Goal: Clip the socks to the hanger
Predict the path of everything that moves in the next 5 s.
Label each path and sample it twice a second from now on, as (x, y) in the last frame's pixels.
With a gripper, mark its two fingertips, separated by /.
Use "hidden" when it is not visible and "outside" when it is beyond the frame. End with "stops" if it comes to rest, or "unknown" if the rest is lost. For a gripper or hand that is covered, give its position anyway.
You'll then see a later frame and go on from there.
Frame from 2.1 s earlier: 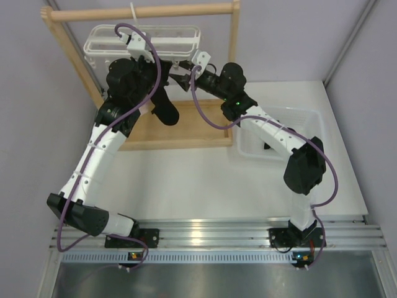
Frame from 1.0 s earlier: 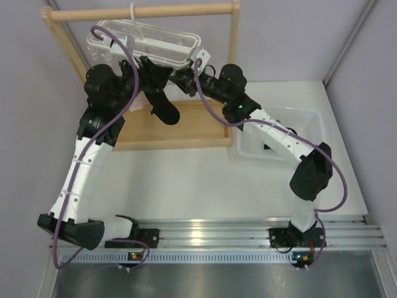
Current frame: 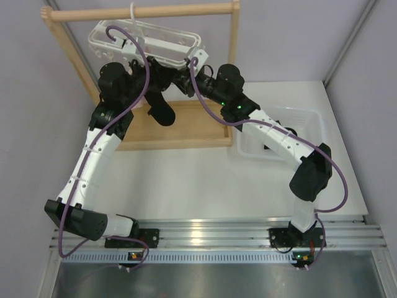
robot's right gripper: (168, 77)/(170, 74) (168, 78)/(171, 74) (168, 76)/(170, 74) (167, 77)/(169, 75) (167, 79)/(170, 74) (177, 104)/(190, 81) (233, 116)/(246, 98) (280, 143)/(292, 129) (293, 136)/(301, 131) (293, 138)/(300, 136) (295, 127)/(295, 127)

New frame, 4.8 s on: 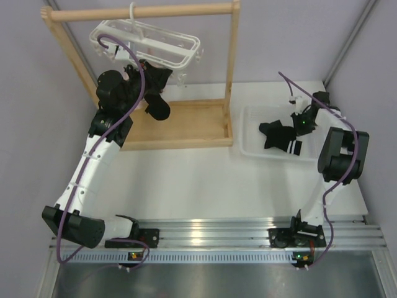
black sock with white stripes: (283, 139) (289, 127) (264, 108) (273, 125) (276, 130) (276, 130) (276, 130) (276, 130) (283, 128) (276, 129) (277, 129)
short black sock: (275, 133) (275, 133) (275, 133) (275, 133) (275, 133) (275, 133) (275, 133) (275, 133) (280, 133) (280, 133) (289, 132)
robot's right gripper: (294, 135)/(295, 135) (287, 97)/(287, 97) (272, 80)/(272, 79) (294, 110)/(295, 110) (296, 120)/(312, 113) (252, 133)/(258, 128) (253, 136)/(261, 128) (253, 135)/(255, 134) (268, 125)/(268, 124) (257, 124)/(257, 124) (262, 135)/(270, 131)

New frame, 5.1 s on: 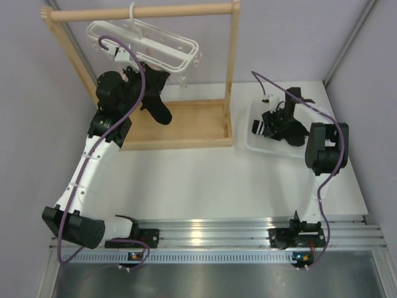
black sock with white stripes: (278, 129) (280, 129) (280, 129) (280, 130) (272, 110) (222, 107) (193, 114) (186, 109) (186, 106) (182, 106) (182, 106)
robot's right gripper: (265, 136)/(272, 132) (268, 129)/(277, 119) (259, 136)/(264, 126) (264, 132)/(264, 132) (268, 96)/(268, 95) (216, 92)/(216, 91) (182, 104)/(182, 103) (180, 92)/(181, 91) (179, 89)/(180, 88) (176, 86)/(177, 86) (175, 86)/(176, 85)

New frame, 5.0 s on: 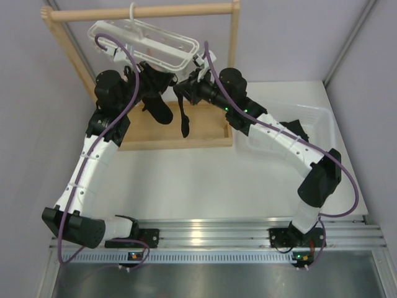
black sock with white stripes: (182, 106) (179, 104) (169, 105) (171, 108) (176, 107) (176, 109) (172, 108) (181, 107) (180, 106) stops
robot's left gripper: (166, 75)/(172, 74) (154, 74)/(170, 73) (143, 79)/(158, 78) (159, 85)/(169, 93) (175, 83)/(184, 92) (176, 77)/(185, 85) (180, 73)/(188, 80) (183, 74)/(189, 79) (185, 73)/(189, 77) (176, 71)/(182, 74) (173, 71)/(181, 74)
robot's right gripper: (175, 86)/(176, 85) (174, 84)/(175, 83) (181, 99)/(188, 92) (198, 105)/(204, 96) (201, 103)/(206, 95) (199, 105)/(205, 96) (197, 103)/(202, 94) (194, 100)/(201, 90) (193, 99)/(200, 89) (194, 96)/(201, 86) (190, 82)/(199, 70)

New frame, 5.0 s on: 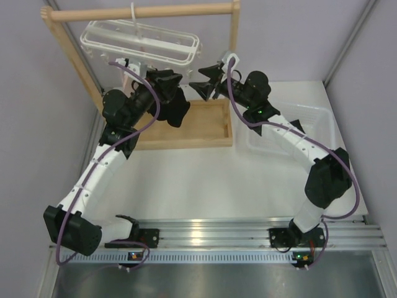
black sock with white stripes: (177, 104) (181, 104) (178, 105) (176, 108) (167, 109) (177, 109) (166, 109) (175, 109) (170, 110) (177, 110) (169, 109)
robot's left gripper: (173, 70)/(181, 74) (166, 69)/(175, 73) (170, 74)/(180, 79) (170, 79)/(180, 80) (175, 78)/(184, 78) (176, 77)/(184, 76) (176, 77)/(182, 77) (175, 76)/(179, 76) stops
robot's right gripper: (190, 82)/(199, 70) (181, 80)/(189, 69) (182, 78)/(184, 75) (178, 83)/(180, 80) (179, 84)/(181, 80) (175, 86)/(176, 82) stops

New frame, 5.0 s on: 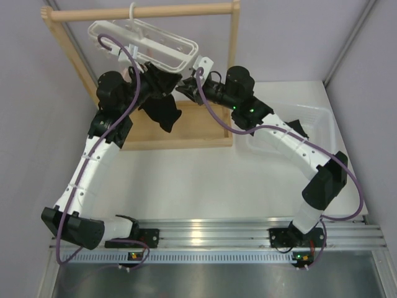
robot's right gripper: (176, 87)/(177, 84) (175, 87)/(176, 84) (174, 88)/(176, 85) (174, 91)/(179, 82) (175, 88)/(176, 85) (174, 87)/(176, 83) (174, 86)/(176, 82) (195, 100)/(208, 77) (259, 114)/(273, 96) (292, 136)/(304, 128) (293, 134)/(294, 134)

